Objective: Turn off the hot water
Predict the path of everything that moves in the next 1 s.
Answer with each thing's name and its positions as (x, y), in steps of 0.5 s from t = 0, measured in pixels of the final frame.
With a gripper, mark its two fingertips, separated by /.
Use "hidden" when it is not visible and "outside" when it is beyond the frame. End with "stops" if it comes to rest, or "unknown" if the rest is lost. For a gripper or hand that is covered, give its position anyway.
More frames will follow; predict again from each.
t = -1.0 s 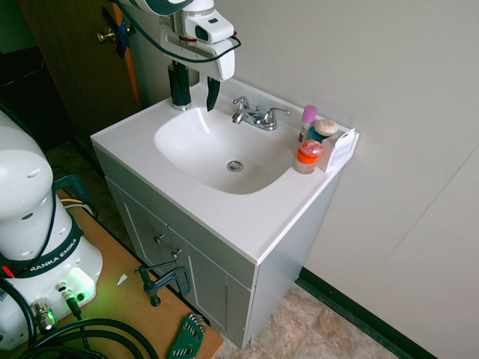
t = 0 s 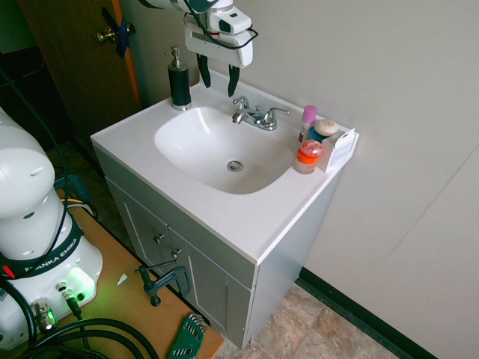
robot gripper: (208, 87)/(230, 96) (217, 93)/(238, 101) (213, 99)/(234, 106)

